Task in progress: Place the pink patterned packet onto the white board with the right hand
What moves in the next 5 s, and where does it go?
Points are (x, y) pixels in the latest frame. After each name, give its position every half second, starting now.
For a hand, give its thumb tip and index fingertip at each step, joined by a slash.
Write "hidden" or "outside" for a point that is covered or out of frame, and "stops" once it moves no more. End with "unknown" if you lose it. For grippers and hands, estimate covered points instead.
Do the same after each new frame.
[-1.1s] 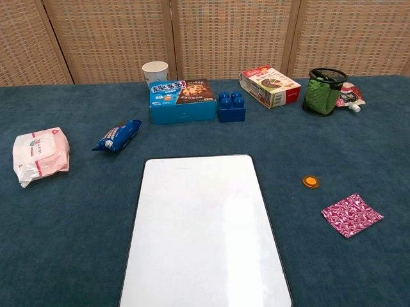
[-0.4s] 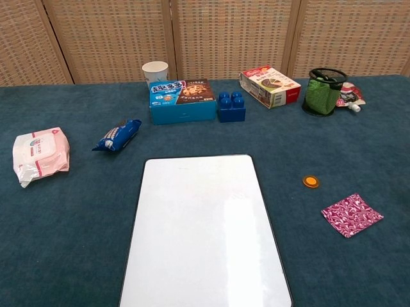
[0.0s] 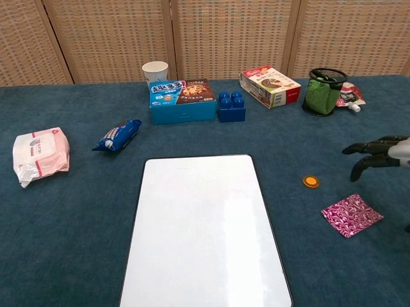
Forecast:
pink patterned packet: (352, 216) (352, 216) (353, 216) (353, 219) (331, 209) (268, 187) (212, 199) (213, 205) stops
right robot hand: (407, 229)/(353, 180) (386, 227)/(339, 184) (374, 232)/(333, 194) (367, 233)/(341, 203) (346, 222)/(324, 195) (281, 201)/(264, 172) (228, 207)/(211, 172) (270, 177)/(255, 151) (305, 178)/(292, 157) (317, 187)/(305, 168) (318, 191)/(308, 173)

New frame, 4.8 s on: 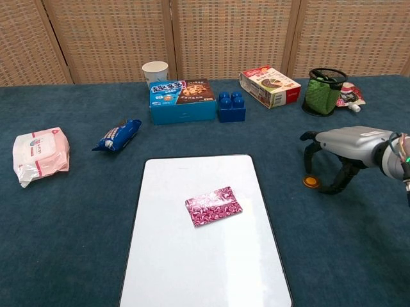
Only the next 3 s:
round orange magnet: (311, 182) (311, 182) (309, 182) (278, 179) (225, 189) (220, 203) (220, 205)
right robot hand: (319, 191)/(309, 173) (315, 191)/(308, 175) (310, 190)/(305, 175) (279, 188)/(275, 173) (226, 200)/(222, 183) (222, 216)/(203, 171) (247, 175)/(221, 118)

